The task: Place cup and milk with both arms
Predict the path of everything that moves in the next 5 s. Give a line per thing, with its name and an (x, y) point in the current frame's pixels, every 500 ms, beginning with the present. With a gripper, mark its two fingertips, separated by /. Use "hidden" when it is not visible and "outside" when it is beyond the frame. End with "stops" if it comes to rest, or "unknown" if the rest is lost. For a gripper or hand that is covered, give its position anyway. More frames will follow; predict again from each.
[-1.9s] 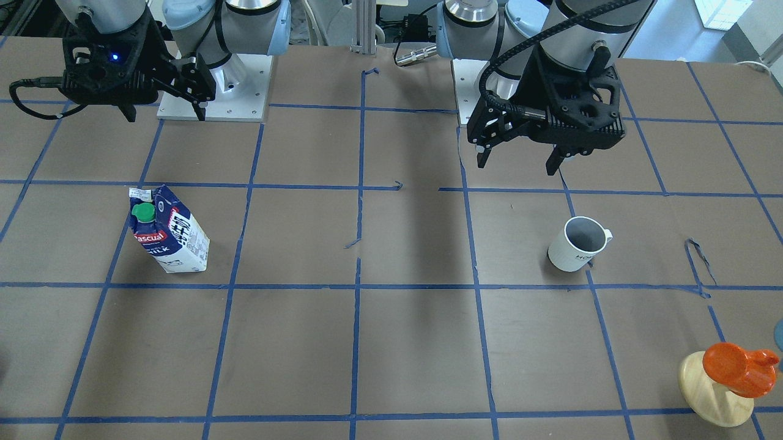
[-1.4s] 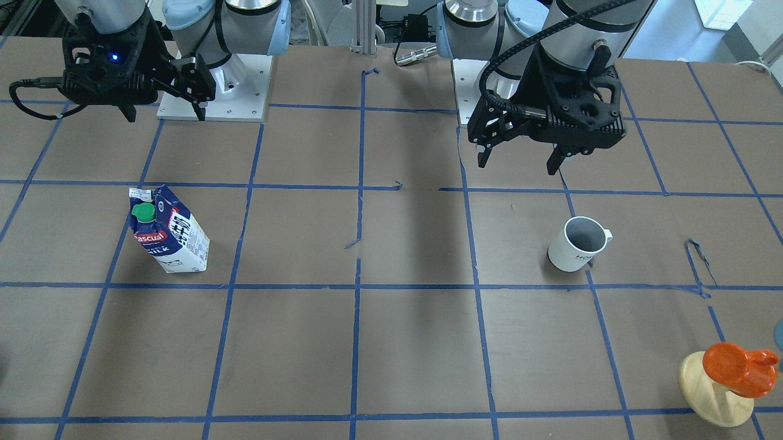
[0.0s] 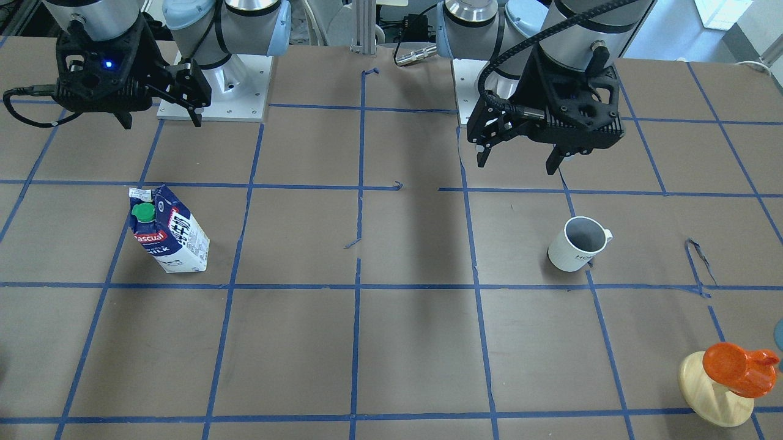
white mug: (579, 243) (579, 243) (579, 243) (579, 243) (579, 243) (579, 243) (579, 243) (579, 243) (575, 243) (568, 243) (514, 226)
robot's left gripper: (545, 170)/(483, 164) (545, 170)/(482, 164) (542, 178)/(483, 172) (573, 217)/(523, 207) (585, 248)/(540, 235) (581, 248)/(544, 237) (587, 244)/(551, 235) (590, 236)/(553, 230) (585, 231)/(551, 227) (557, 231)/(555, 231) (494, 235)/(493, 235)
robot's right gripper: (196, 123)/(132, 124) (158, 150)/(94, 152) (168, 144)/(106, 142) (193, 135)/(132, 133) (182, 141)/(119, 140) (154, 173)/(92, 176) (163, 210)/(106, 216) (171, 219)/(116, 227) (163, 212)/(112, 218) (165, 211)/(116, 215) (164, 213)/(118, 217)

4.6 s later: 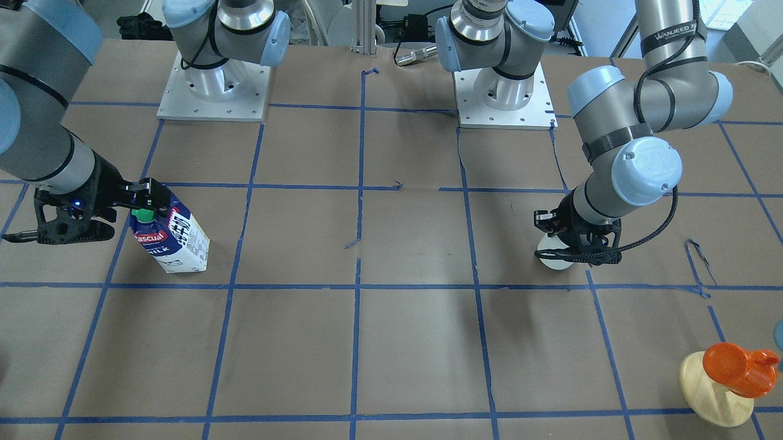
blue and white milk carton: (169, 231) (166, 233) (163, 235) (163, 236) (192, 225) (221, 212) (252, 197) (284, 181) (303, 172) (310, 168) (313, 170)
white mug: (566, 243) (497, 221) (428, 198) (365, 179) (359, 182) stops
robot's left gripper: (550, 233)/(548, 233) (467, 231)/(465, 231) (366, 188)/(364, 188) (346, 165)/(343, 165) (359, 161)/(340, 162) (427, 151)/(374, 149) (507, 159)/(446, 155) (549, 162)/(486, 156) (556, 161)/(493, 156) stops
robot's right gripper: (165, 211)/(116, 215) (164, 214)/(120, 218) (159, 219)/(136, 221) (150, 222)/(128, 224) (174, 215)/(152, 217) (214, 189)/(193, 191) (264, 169)/(242, 170) (296, 157)/(276, 157) (308, 152)/(289, 152) (314, 151)/(295, 151) (316, 153)/(295, 153)

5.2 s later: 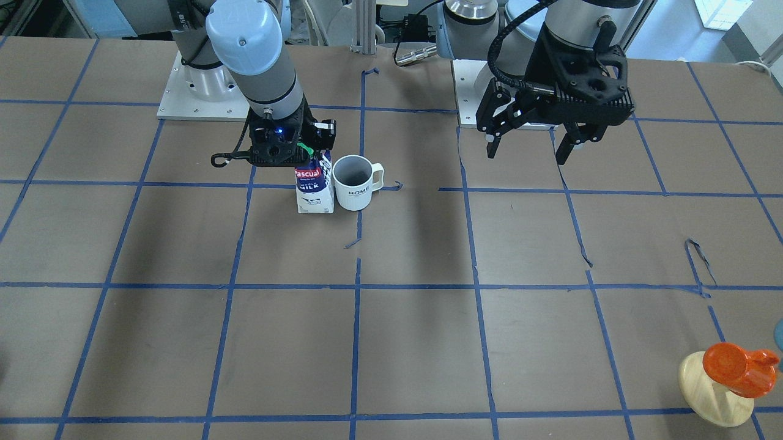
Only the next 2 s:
robot's right gripper: (318, 155)/(292, 155) (315, 156)/(264, 156) (270, 147)/(209, 146) (222, 146)/(158, 146) (218, 145)/(154, 145)

